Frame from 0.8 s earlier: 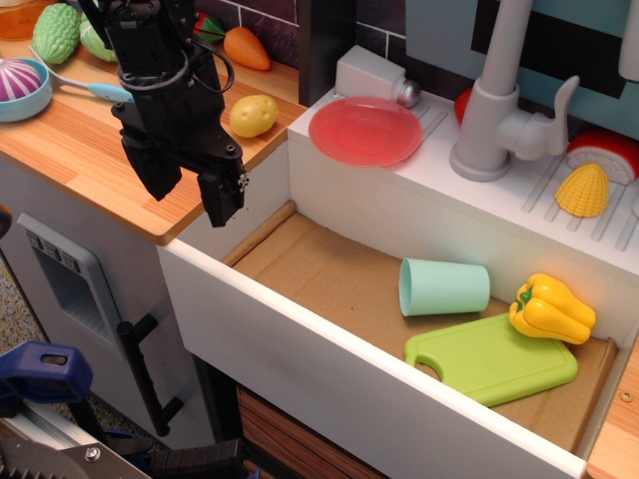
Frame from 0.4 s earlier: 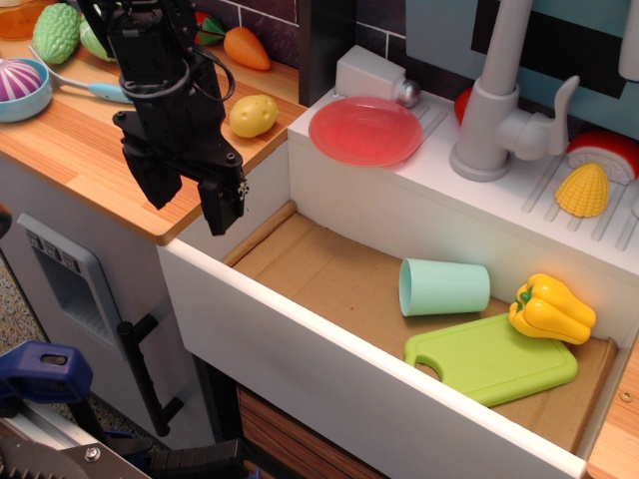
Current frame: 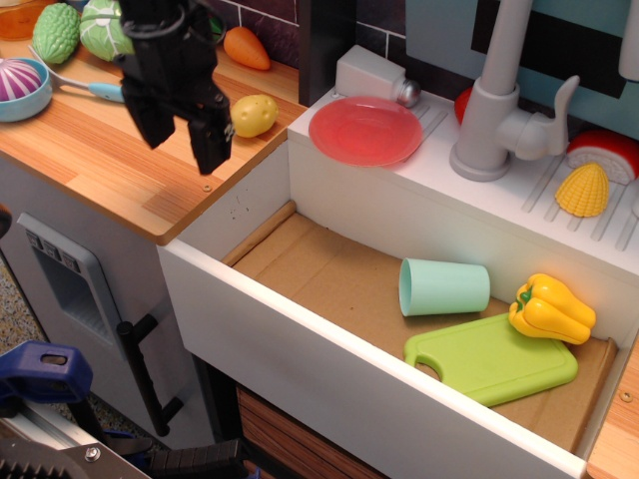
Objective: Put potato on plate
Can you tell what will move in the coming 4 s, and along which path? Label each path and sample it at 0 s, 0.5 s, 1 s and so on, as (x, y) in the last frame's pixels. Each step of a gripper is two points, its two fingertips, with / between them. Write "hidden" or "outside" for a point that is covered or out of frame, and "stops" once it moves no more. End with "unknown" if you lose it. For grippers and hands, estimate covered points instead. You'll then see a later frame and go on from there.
yellow toy potato: (254, 116) (254, 116) (254, 116) (246, 111) (243, 109) (297, 75) (325, 94) (339, 105) (352, 108)
black robot gripper: (157, 144)/(208, 170) (185, 102)/(226, 128) (201, 86)/(238, 112) (217, 100)/(247, 120) (228, 108)/(254, 125) (285, 75)/(313, 95) (314, 96)/(342, 118) (327, 107)/(354, 130) (336, 104)/(363, 130)

